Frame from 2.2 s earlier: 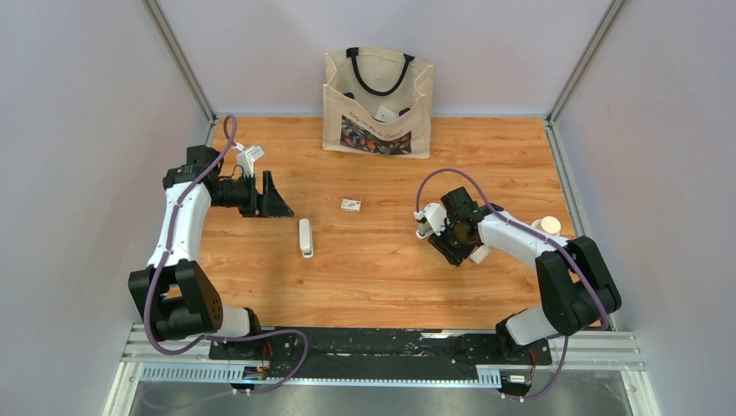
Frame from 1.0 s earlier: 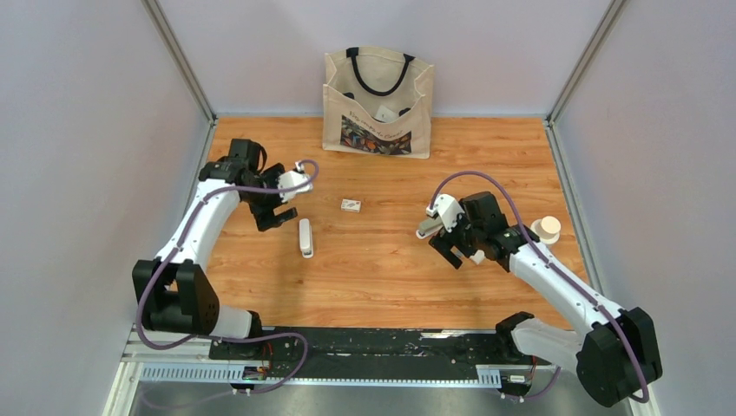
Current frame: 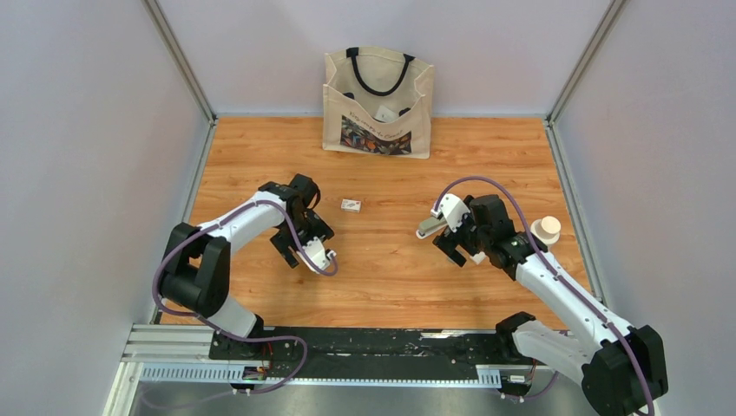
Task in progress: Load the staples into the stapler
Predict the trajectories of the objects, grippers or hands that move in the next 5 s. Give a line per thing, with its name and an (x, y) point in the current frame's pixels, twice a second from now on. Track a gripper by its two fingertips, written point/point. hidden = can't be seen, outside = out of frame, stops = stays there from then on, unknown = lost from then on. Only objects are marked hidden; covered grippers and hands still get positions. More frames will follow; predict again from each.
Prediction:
robot's left gripper: (313, 231)/(290, 249) (313, 233)/(302, 242) (324, 236)/(316, 243) (338, 212)/(336, 224) (351, 212)/(353, 223) (351, 223)/(352, 234) (352, 226)/(352, 237) (350, 228)/(351, 239) (353, 233)/(353, 244) (352, 227)/(353, 238) (352, 227)/(353, 238)
robot's right gripper: (450, 249)/(470, 221) (450, 249)/(470, 222) (449, 249)/(470, 221) (427, 233)/(445, 202) (388, 246)/(393, 210) (369, 252)/(370, 221) (365, 253)/(366, 224) (365, 254)/(365, 226) (367, 255)/(367, 226) (375, 251)/(376, 221) (369, 248)/(371, 220)

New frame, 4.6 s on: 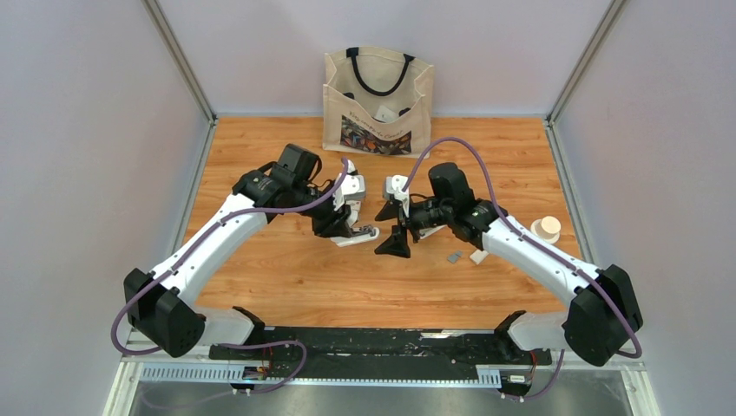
white stapler: (355, 232) (355, 236) (355, 237) (355, 237) (354, 230) (353, 212) (348, 204) (348, 204) (348, 206) (345, 212) (347, 231)
robot's left gripper: (351, 225)/(352, 236) (352, 228)/(354, 238) (355, 230)/(355, 241) (355, 230)/(355, 241) (350, 217)/(352, 228) (342, 200)/(345, 209) (335, 190)/(338, 198) (334, 188)/(336, 194) (336, 193)/(338, 201) (335, 204)/(338, 212) (345, 222)/(347, 234)
robot's right gripper: (375, 250)/(375, 220) (368, 250)/(369, 223) (364, 252)/(364, 227) (365, 248)/(364, 239) (365, 241)/(365, 232) (370, 225)/(371, 216) (369, 218)/(370, 209) (368, 216)/(370, 207) (369, 220)/(371, 211) (371, 229)/(373, 211) (372, 234)/(374, 207)

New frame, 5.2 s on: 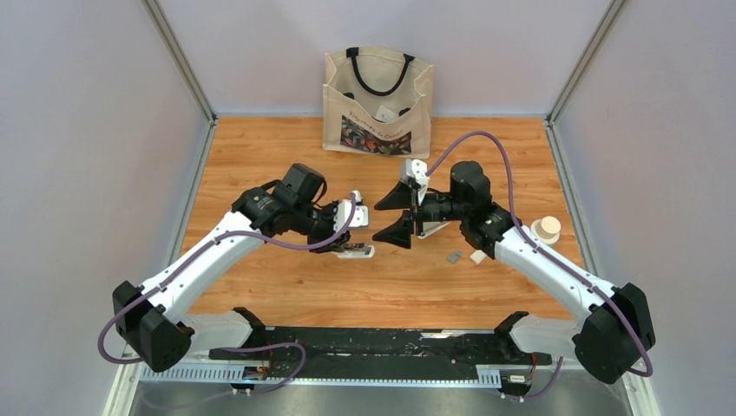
white stapler: (353, 247) (347, 247) (343, 246) (341, 240) (336, 231) (334, 227) (339, 239) (340, 247) stops
robot's left gripper: (344, 237)/(344, 250) (339, 238)/(338, 250) (335, 238)/(336, 250) (330, 228)/(333, 240) (329, 213)/(333, 224) (336, 207)/(340, 216) (339, 217)/(341, 227) (343, 229)/(343, 240) stops
robot's right gripper: (372, 237)/(374, 208) (359, 254)/(359, 229) (352, 253)/(356, 231) (351, 242)/(353, 232) (349, 246)/(352, 235) (349, 250)/(351, 238) (350, 261)/(351, 239) (353, 271)/(351, 247) (351, 274)/(349, 250) (343, 274)/(344, 251) (343, 267)/(344, 251)

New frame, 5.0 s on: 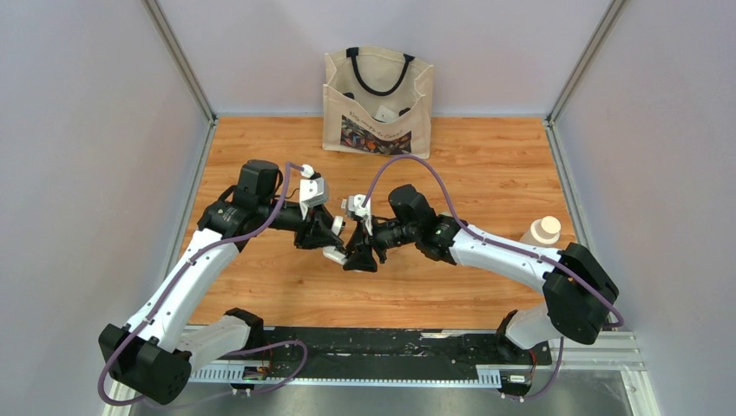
white stapler: (337, 246) (337, 245) (337, 245) (337, 245) (336, 242) (335, 234) (333, 227) (328, 229) stops
robot's left gripper: (343, 231)/(343, 242) (343, 230)/(343, 241) (342, 229)/(343, 240) (342, 228)/(343, 239) (339, 218)/(343, 245) (325, 207)/(334, 234) (262, 211)/(286, 231) (232, 233)/(261, 249) stops
robot's right gripper: (343, 267)/(344, 251) (343, 266)/(343, 255) (343, 264)/(344, 255) (343, 264)/(344, 254) (345, 266)/(345, 256) (347, 262)/(348, 253) (345, 245)/(349, 237) (331, 248)/(336, 241) (332, 244)/(339, 239) (333, 245)/(340, 240) (333, 250)/(342, 245)

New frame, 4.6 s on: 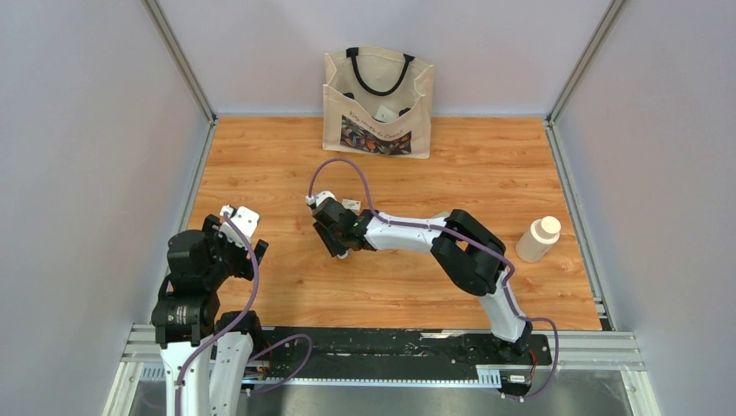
robot's left gripper: (228, 233)/(258, 248) (227, 233)/(258, 248) (227, 233)/(258, 249) (233, 234)/(263, 250) (246, 223)/(274, 243) (246, 224)/(275, 244) (247, 225)/(275, 244) (247, 225)/(275, 245) (249, 226)/(277, 246) (268, 219)/(290, 244) (391, 180)/(392, 209)
robot's right gripper: (332, 248)/(339, 242) (333, 251)/(343, 244) (332, 252)/(351, 240) (348, 214)/(374, 197) (420, 206)/(445, 204) (423, 213)/(446, 217) (422, 212)/(446, 217) (419, 215)/(441, 220) (403, 212)/(423, 213) (410, 199)/(433, 190) (485, 195)/(521, 184)

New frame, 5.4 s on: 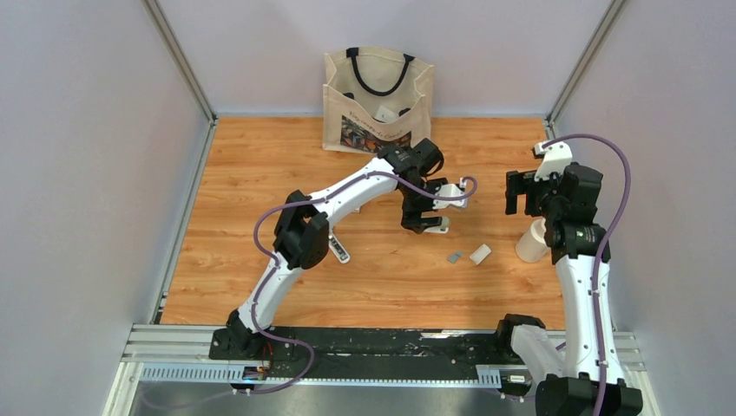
grey-green stapler: (429, 224) (429, 224) (429, 224) (429, 224) (429, 224) (430, 225) (421, 226) (396, 218) (387, 235) (385, 236) (382, 228)
robot's left gripper: (426, 208)/(421, 233) (433, 208)/(430, 233) (435, 211)/(434, 228) (435, 212)/(433, 230) (436, 213)/(434, 231) (434, 223)/(433, 230) (426, 218)/(425, 226) (395, 215)/(395, 227) (390, 229)/(389, 240) (388, 230)/(387, 241) (386, 221)/(386, 232)
robot's right gripper: (508, 193)/(546, 187) (506, 194)/(544, 188) (505, 194)/(542, 188) (504, 194)/(542, 188) (504, 196)/(541, 190) (503, 196)/(541, 190) (495, 201)/(530, 191) (444, 231)/(462, 198) (400, 249)/(404, 213) (386, 250)/(388, 220) (384, 242)/(385, 230)

